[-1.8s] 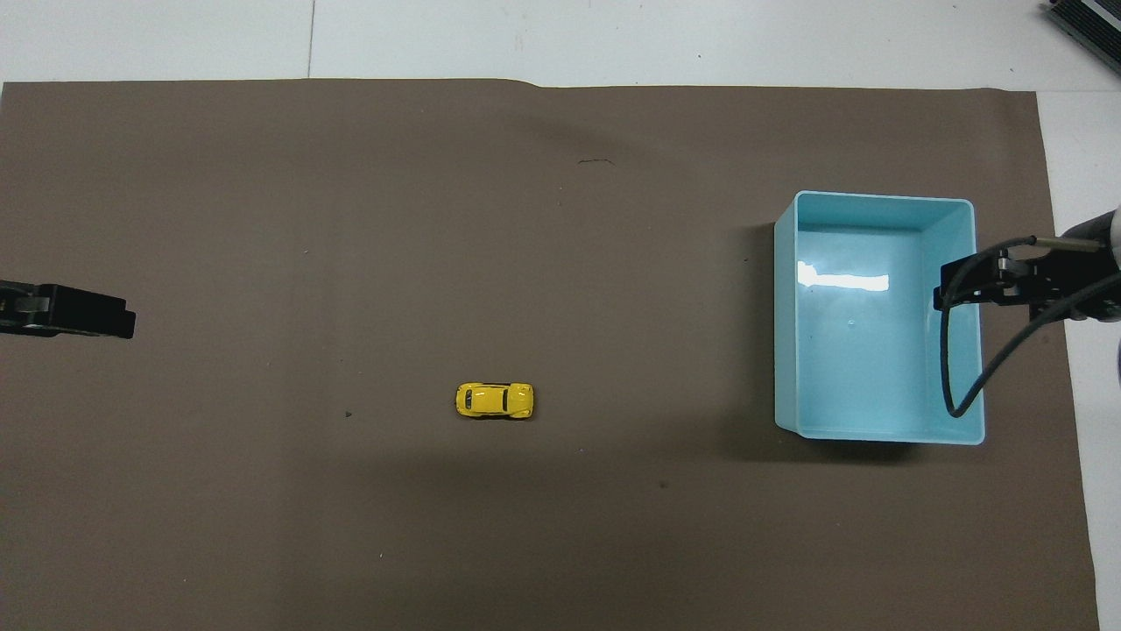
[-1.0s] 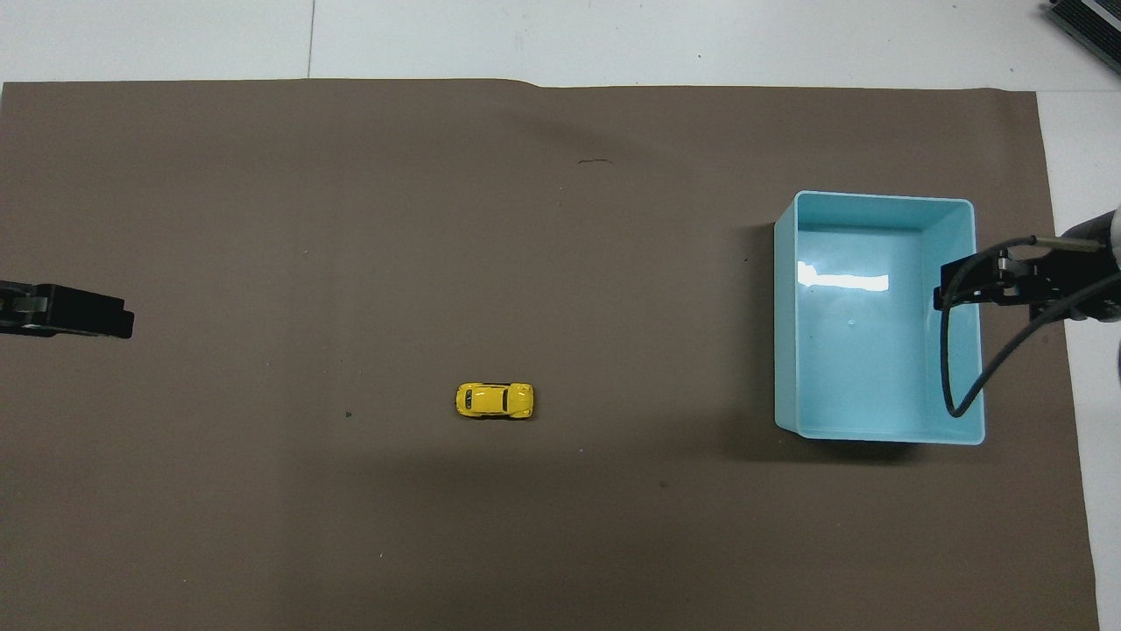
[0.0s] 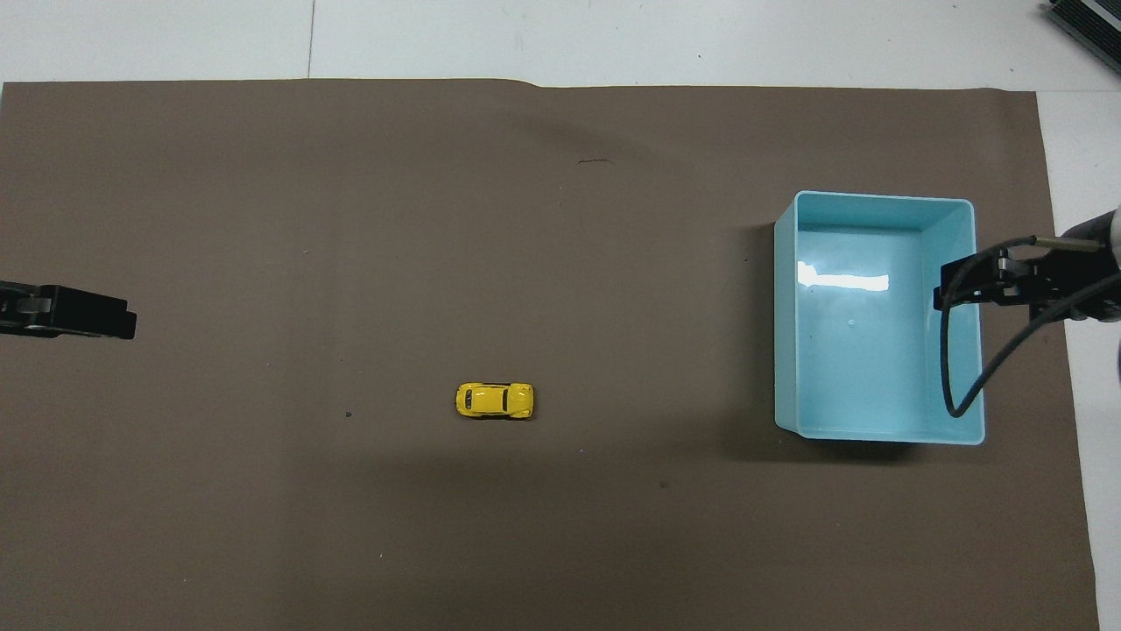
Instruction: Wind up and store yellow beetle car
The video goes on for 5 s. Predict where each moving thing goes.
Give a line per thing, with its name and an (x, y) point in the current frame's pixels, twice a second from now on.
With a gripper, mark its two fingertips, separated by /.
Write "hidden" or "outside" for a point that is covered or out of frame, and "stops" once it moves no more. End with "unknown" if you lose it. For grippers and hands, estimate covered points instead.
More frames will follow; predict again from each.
robot's left gripper: (121, 324)/(13, 321) (120, 325)/(12, 323) (123, 320)/(15, 334) (141, 310)/(41, 360) (151, 299)/(76, 380) (171, 302)/(140, 399) (252, 307)/(243, 396) (327, 319)/(330, 401) (415, 356)/(427, 430) (463, 351)/(482, 415) (480, 370)/(497, 432)

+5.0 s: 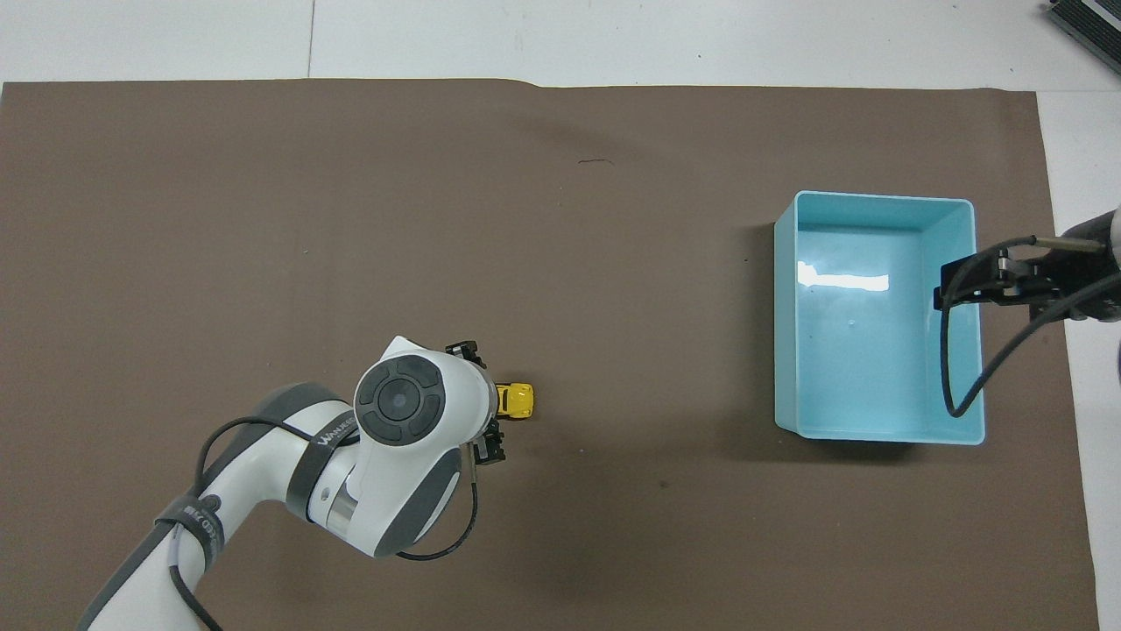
yellow beetle toy car: (496, 401) (496, 401) (496, 401) (493, 394) (471, 393) (444, 393) (402, 396) (374, 396) (371, 394) (447, 370) (682, 311)
robot's left gripper: (479, 368)/(495, 430) (489, 373)/(506, 433) (488, 363)/(505, 422) (495, 378)/(502, 406) (485, 378)/(492, 403) (444, 376)/(452, 401) (398, 379)/(405, 403) (370, 378)/(376, 403) (345, 355)/(357, 399) (317, 311)/(334, 372) (343, 305)/(364, 367)

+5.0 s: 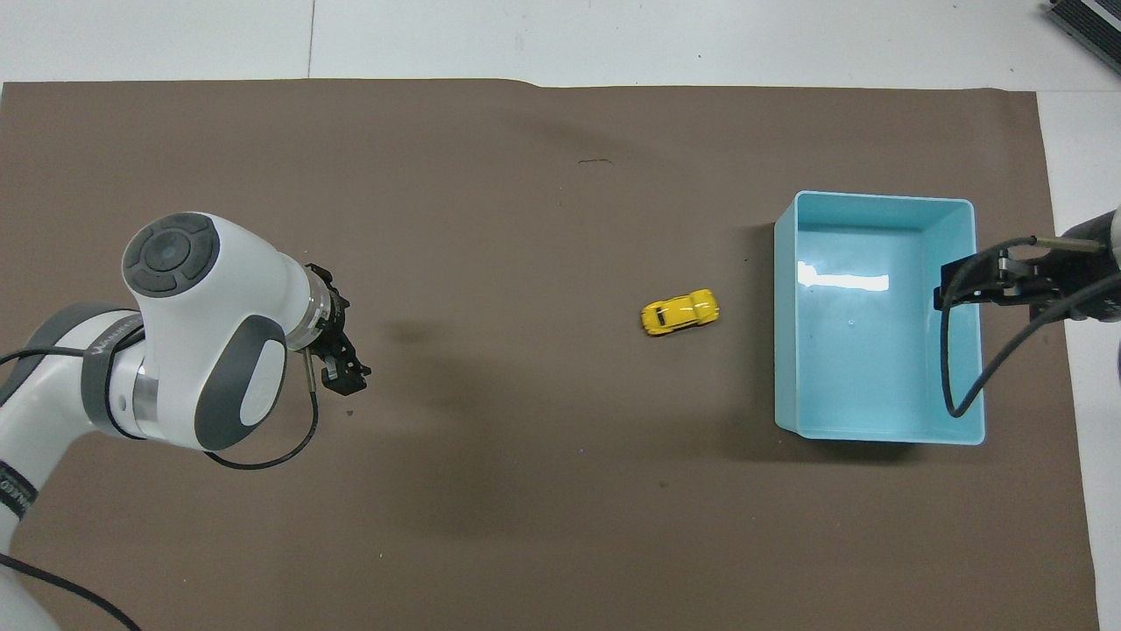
yellow beetle toy car: (680, 312) (720, 296) (737, 289) (737, 289) (737, 289) (737, 289) (737, 289) (737, 289) (737, 290) (736, 291) hidden
robot's left gripper: (341, 306)/(361, 368) (379, 295)/(403, 358) (365, 257)/(393, 324) (286, 188)/(328, 261) (231, 188)/(260, 274) (196, 199)/(177, 294) (184, 225)/(115, 293) (140, 260)/(47, 290) (175, 269)/(75, 283) (145, 255)/(42, 271) (116, 283)/(9, 291)
robot's right gripper: (1032, 313)/(942, 299) (1033, 316)/(942, 302) (1023, 298)/(933, 282) (918, 292)/(840, 256) (840, 293)/(784, 237) (808, 303)/(776, 235) (769, 296)/(759, 228) (741, 309)/(738, 247) (741, 320)/(737, 265) (733, 304)/(730, 275) (711, 296)/(708, 265)

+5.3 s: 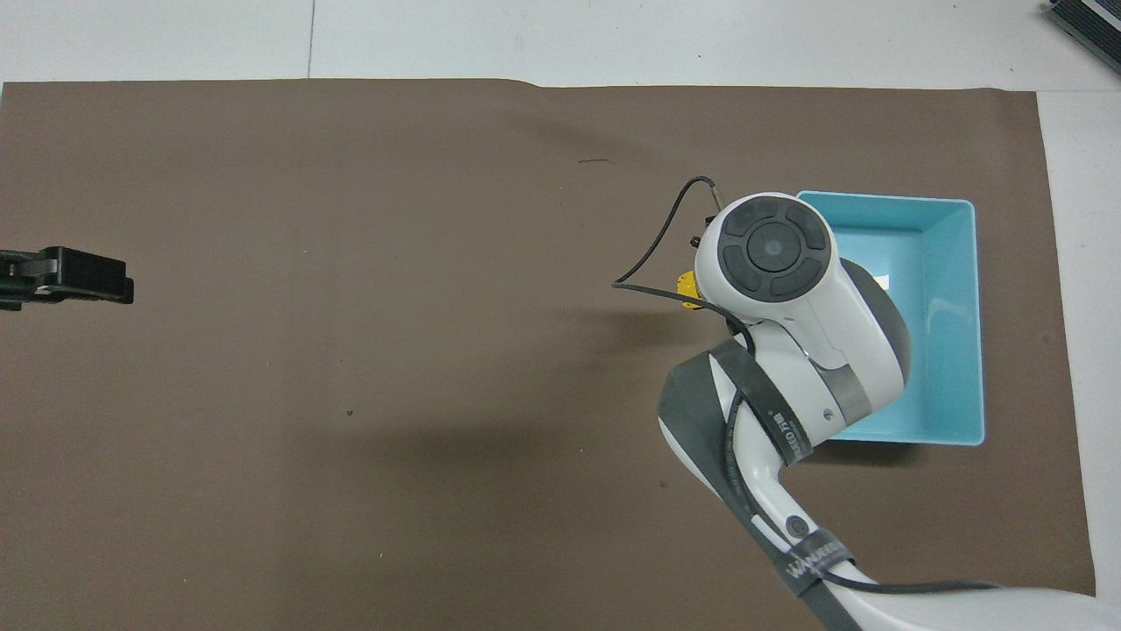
yellow beetle toy car: (716, 286) (757, 308) (837, 307) (930, 309) (922, 312) (898, 328) (875, 340) (860, 345) stops
robot's right gripper: (729, 299)/(721, 266) (777, 312)/(753, 285) (853, 306)/(820, 287) (948, 303)/(910, 296) (941, 306)/(905, 306) (913, 324)/(881, 324) (888, 335)/(858, 336) (874, 340)/(843, 340) (900, 324)/(838, 326) (965, 294)/(894, 293) (1006, 294)/(921, 286)

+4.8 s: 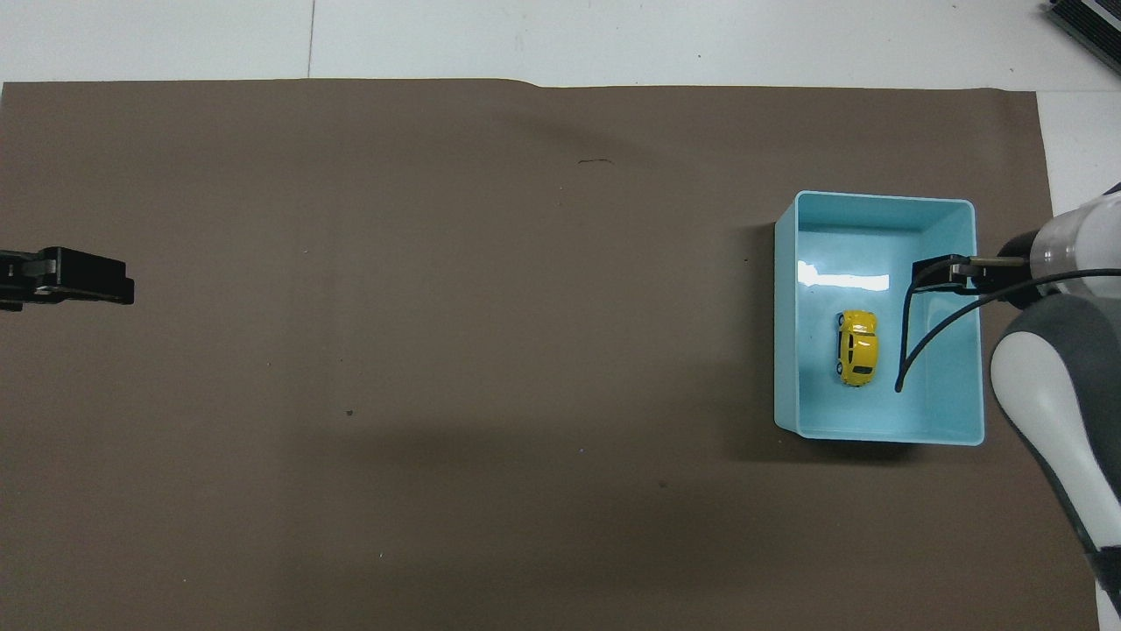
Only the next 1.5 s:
robot's right gripper: (998, 290)/(917, 283) (1049, 309)/(956, 299) (1116, 321)/(1010, 308) outside/(1022, 305)

